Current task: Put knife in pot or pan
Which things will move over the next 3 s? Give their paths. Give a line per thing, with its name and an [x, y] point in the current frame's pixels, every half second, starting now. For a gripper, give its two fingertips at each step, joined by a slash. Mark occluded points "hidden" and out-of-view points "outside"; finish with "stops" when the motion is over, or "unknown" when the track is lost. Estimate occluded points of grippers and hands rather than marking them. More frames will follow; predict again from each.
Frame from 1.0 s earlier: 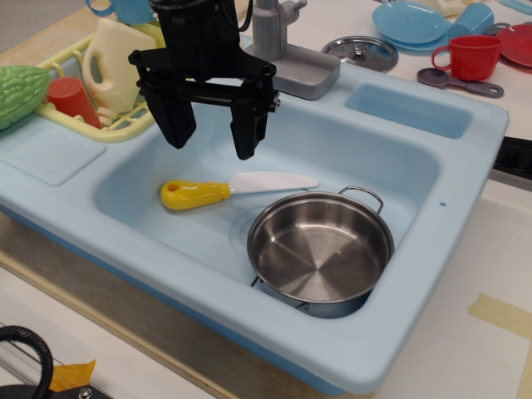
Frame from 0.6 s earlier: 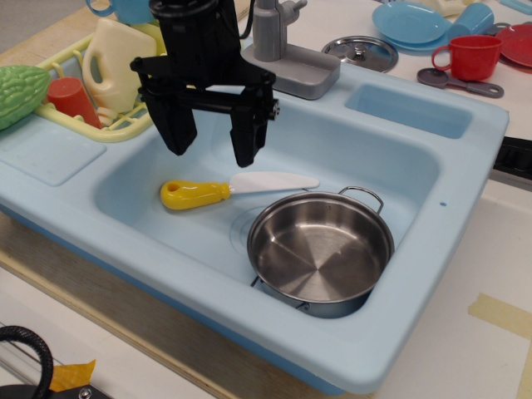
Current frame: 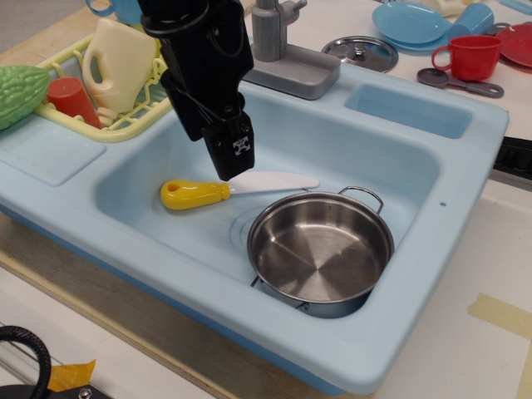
yellow-handled toy knife: [230, 189] [230, 189] [230, 189] [230, 189] [234, 189] [232, 163] [253, 131]
black gripper: [197, 140]/[227, 180] [199, 156]/[225, 196] [203, 166]/[229, 205] [208, 177]/[233, 214] [216, 188]/[231, 211] [216, 166]/[226, 182] [236, 138]/[246, 155]

